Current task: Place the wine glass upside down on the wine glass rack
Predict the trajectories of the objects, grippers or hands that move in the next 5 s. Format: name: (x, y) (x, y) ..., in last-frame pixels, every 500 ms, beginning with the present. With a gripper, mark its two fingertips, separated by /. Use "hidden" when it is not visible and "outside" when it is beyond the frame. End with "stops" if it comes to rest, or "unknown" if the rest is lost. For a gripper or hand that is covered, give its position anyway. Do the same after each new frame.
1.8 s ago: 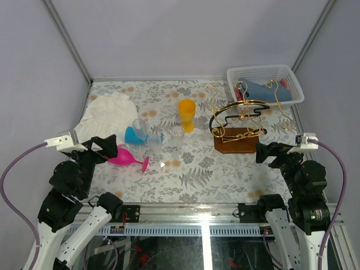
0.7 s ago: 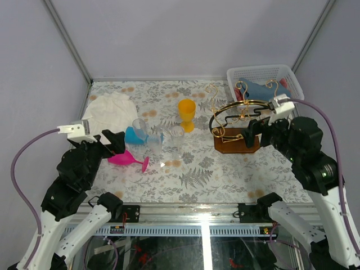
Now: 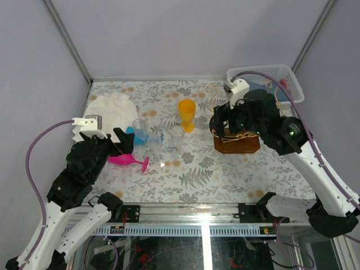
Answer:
clear champagne flute: (177, 142) (177, 142) (177, 142) (177, 142) (178, 141) (182, 137) (185, 133) (189, 119) (191, 111) stops
robot's left gripper: (112, 134)/(134, 134) (113, 136)/(134, 135) (112, 138)/(133, 136) (111, 138)/(132, 137) (110, 138)/(132, 136) (109, 139)/(130, 136) (108, 138)/(129, 136) (111, 128)/(131, 125) (144, 116)/(158, 117) (163, 118)/(167, 119) (164, 116)/(164, 116)
robot's right gripper: (212, 125)/(230, 116) (180, 143)/(199, 132) (174, 148)/(191, 139) (170, 141)/(188, 132) (169, 139)/(187, 130) (171, 138)/(185, 130) (176, 135)/(188, 128) (180, 120)/(193, 113) (186, 107)/(199, 99) (188, 106)/(199, 97) (188, 109)/(204, 96)

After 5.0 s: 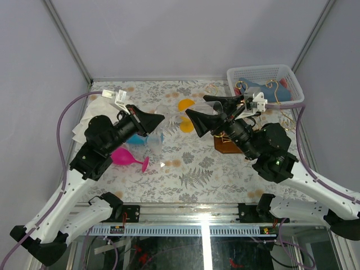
clear champagne flute: (193, 111) (188, 121) (184, 130) (184, 132) (184, 133) (184, 133) (184, 133) (184, 133) (187, 137) (205, 153) (215, 161)
gold wine glass rack with wooden base: (242, 121) (242, 121) (242, 121) (242, 121) (242, 121) (241, 120) (234, 116) (227, 113) stops
robot's left gripper: (164, 116)/(164, 116) (156, 117)/(157, 117) (152, 121)/(152, 121) (151, 122)/(151, 122) (151, 123)/(152, 123) (151, 123)/(151, 123) (150, 123)/(151, 123) (150, 123)/(151, 123) (155, 125)/(155, 125) (180, 136)/(180, 136) (195, 139)/(195, 139)
robot's right gripper: (187, 109)/(204, 96) (213, 116)/(232, 103) (241, 110)/(264, 106) (246, 112)/(262, 111) (243, 112)/(251, 111) (243, 112)/(244, 112) (236, 106)/(236, 106) (224, 102)/(229, 102) (236, 104)/(255, 101) (230, 130)/(249, 124) (227, 140)/(239, 131)

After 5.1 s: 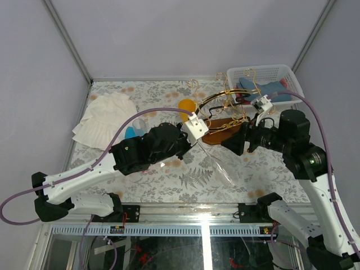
clear champagne flute: (216, 161) (214, 163) (214, 163) (213, 162) (223, 155) (234, 146) (250, 136) (251, 134) (254, 127) (257, 123) (259, 122)
robot's left gripper: (195, 140)/(195, 140) (195, 141)/(195, 141) (195, 141)/(195, 142) (193, 139)/(194, 142) (183, 126)/(191, 135) (178, 119)/(187, 126) (178, 121)/(186, 128) stops
robot's right gripper: (221, 143)/(232, 135) (202, 156)/(208, 149) (203, 155)/(205, 152) (204, 153)/(204, 153) (218, 144)/(218, 144) (231, 138)/(232, 137) (253, 130)/(254, 130) (253, 126)/(253, 126) (255, 120)/(255, 120) (259, 114)/(259, 114) (265, 113)/(265, 113)

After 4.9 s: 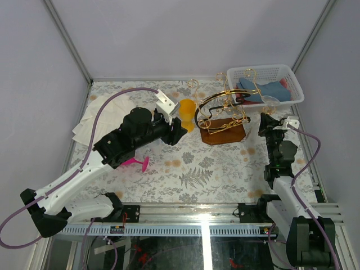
robot's left gripper: (179, 122)/(187, 129) (178, 121)/(186, 128) (177, 121)/(185, 128) (176, 120)/(184, 127) (170, 117)/(182, 124) (157, 110)/(173, 116) (142, 105)/(162, 107) (119, 113)/(141, 113) (107, 126)/(130, 124) (107, 134)/(128, 132) (110, 138)/(131, 135)
robot's right gripper: (264, 113)/(264, 113) (271, 114)/(271, 114) (262, 118)/(262, 118) (258, 119)/(262, 119) (257, 122)/(268, 123) (261, 126)/(280, 132) (258, 134)/(280, 134) (236, 128)/(256, 120) (190, 139)/(206, 123) (162, 162)/(175, 144) (160, 170)/(173, 154)

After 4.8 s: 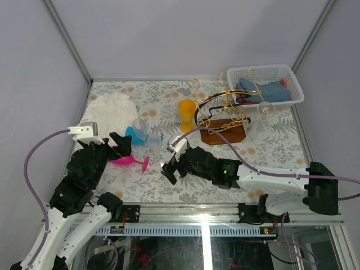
ribbed clear wine glass: (156, 150) (156, 150) (156, 150) (156, 150) (157, 149) (159, 148) (161, 145) (166, 137) (168, 129) (171, 124) (173, 123)
robot's left gripper: (110, 138)/(131, 136) (110, 137)/(131, 135) (110, 137)/(131, 135) (111, 137)/(131, 135) (111, 137)/(131, 135) (111, 137)/(131, 135) (111, 137)/(131, 135) (111, 136)/(131, 134) (124, 137)/(140, 135) (139, 134)/(151, 133) (148, 133)/(153, 132)
robot's right gripper: (162, 171)/(174, 154) (156, 165)/(170, 152) (153, 159)/(167, 148) (150, 155)/(163, 145) (152, 150)/(161, 144) (153, 151)/(159, 146) (156, 149)/(162, 144) (158, 140)/(165, 135) (157, 131)/(165, 124) (155, 128)/(162, 120) (156, 128)/(163, 120)

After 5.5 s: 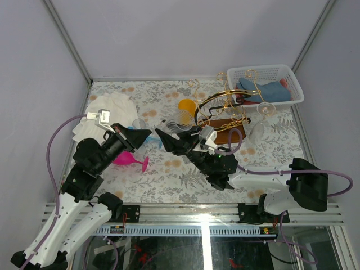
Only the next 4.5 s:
ribbed clear wine glass: (174, 124) (179, 137) (182, 140) (177, 137) (174, 137) (179, 146) (189, 161) (194, 170) stops
robot's left gripper: (152, 131)/(152, 131) (153, 129)/(153, 129) (152, 129)/(152, 129) (149, 126)/(149, 126) (137, 119)/(137, 119) (147, 123)/(147, 123) (172, 140)/(172, 140) (177, 143)/(177, 143) stops
robot's right gripper: (157, 128)/(164, 120) (157, 136)/(171, 120) (163, 142)/(177, 125) (180, 155)/(194, 136) (219, 154)/(235, 142) (203, 149)/(221, 136) (194, 147)/(210, 133) (190, 155)/(201, 145) (185, 158)/(192, 151) (181, 160)/(183, 157)

